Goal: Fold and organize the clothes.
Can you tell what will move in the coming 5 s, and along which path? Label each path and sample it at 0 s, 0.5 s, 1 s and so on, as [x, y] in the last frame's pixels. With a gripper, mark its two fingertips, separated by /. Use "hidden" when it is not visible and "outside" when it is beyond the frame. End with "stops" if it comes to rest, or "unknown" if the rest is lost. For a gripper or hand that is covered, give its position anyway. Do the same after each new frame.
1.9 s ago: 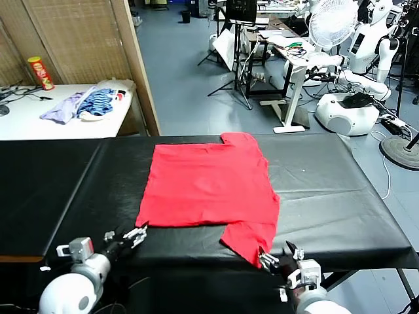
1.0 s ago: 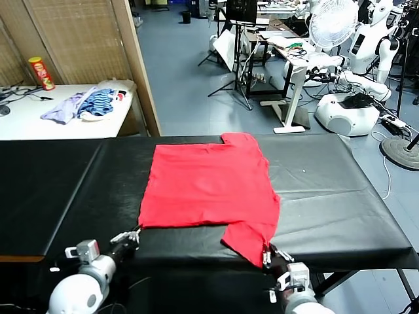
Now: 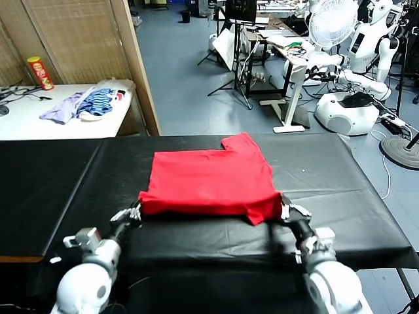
red T-shirt with bear print: [213, 180] [212, 179] [213, 179] [213, 181] [213, 190] [211, 202] [211, 204] [211, 204] [211, 204] [210, 203] [207, 199]
robot's left gripper: [142, 196]/[144, 196] [137, 194]/[147, 193] [134, 210]/[156, 207] [145, 213]/[147, 213] [136, 225]/[138, 225] [123, 243]/[135, 244] [115, 208]/[141, 207] [140, 168]/[160, 166] [146, 170]/[162, 168] [156, 171]/[158, 171] [147, 165]/[148, 165]
robot's right gripper: [273, 183]/[271, 183] [286, 189]/[263, 194] [280, 207]/[264, 210] [277, 210]/[275, 210] [280, 232]/[278, 233] [295, 237]/[271, 242] [301, 173]/[276, 176] [271, 154]/[251, 156] [260, 159]/[247, 160] [252, 151]/[251, 152] [259, 156]/[258, 156]

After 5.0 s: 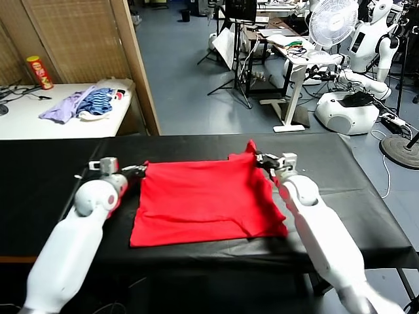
red T-shirt with bear print: [207, 199] [208, 209] [208, 215] [208, 216] [208, 216] [203, 215] [203, 215] [205, 214] [202, 213] [192, 211] [183, 210]
robot's left gripper: [147, 165]/[148, 165] [143, 188]/[145, 188] [140, 214]/[146, 215] [133, 204]/[156, 204] [140, 201]/[154, 199] [137, 195]/[139, 195] [123, 200]/[145, 198] [132, 220]/[149, 216] [131, 212]/[133, 212] [92, 197]/[95, 198] [178, 199]/[180, 199]
robot's right gripper: [259, 156]/[258, 156] [268, 182]/[266, 182] [273, 200]/[264, 203] [283, 180]/[261, 183] [267, 181]/[259, 181] [263, 184]/[259, 184] [283, 182]/[260, 183] [279, 181]/[255, 183] [282, 183]/[257, 185] [282, 186]/[257, 188] [287, 192]/[261, 193]

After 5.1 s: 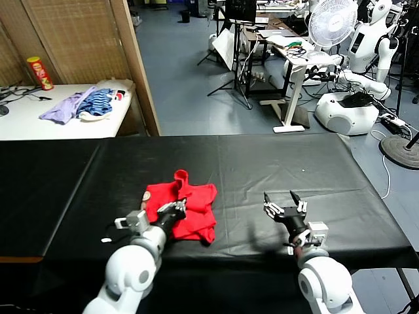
red T-shirt with bear print: [181, 209] [184, 211] [184, 212] [184, 211] [183, 211] [175, 208] [153, 203] [98, 198] [147, 205] [158, 206] [169, 206]
robot's left gripper: [186, 198]/[188, 198] [202, 201]/[209, 199] [167, 194]/[188, 188] [145, 204]/[166, 198] [149, 213]/[162, 201] [155, 209]/[156, 208] [127, 195]/[129, 194] [79, 179]/[83, 180] [170, 200]/[172, 200] [193, 193]/[211, 194] [165, 187]/[191, 188]
robot's right gripper: [286, 193]/[260, 194] [274, 191]/[249, 194] [229, 184]/[206, 193] [222, 187]/[201, 199] [234, 174]/[210, 180] [244, 175]/[219, 179] [268, 190]/[242, 193] [265, 192]/[240, 196] [261, 198]/[236, 202] [237, 208]/[214, 216] [205, 211]/[190, 214]

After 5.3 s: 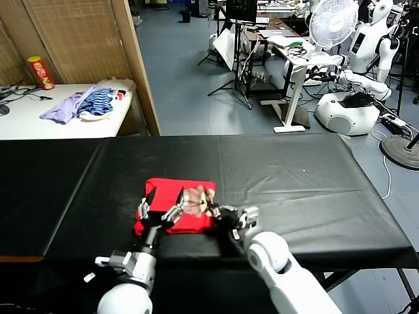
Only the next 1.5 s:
red T-shirt with bear print: [175, 206] [185, 205] stops
robot's left gripper: [158, 190]/[185, 191] [150, 198]/[176, 199] [130, 218]/[157, 217] [110, 250]/[139, 248]
robot's right gripper: [204, 207]/[202, 208] [235, 195]/[219, 202] [268, 203]/[241, 212] [293, 242]/[263, 245]

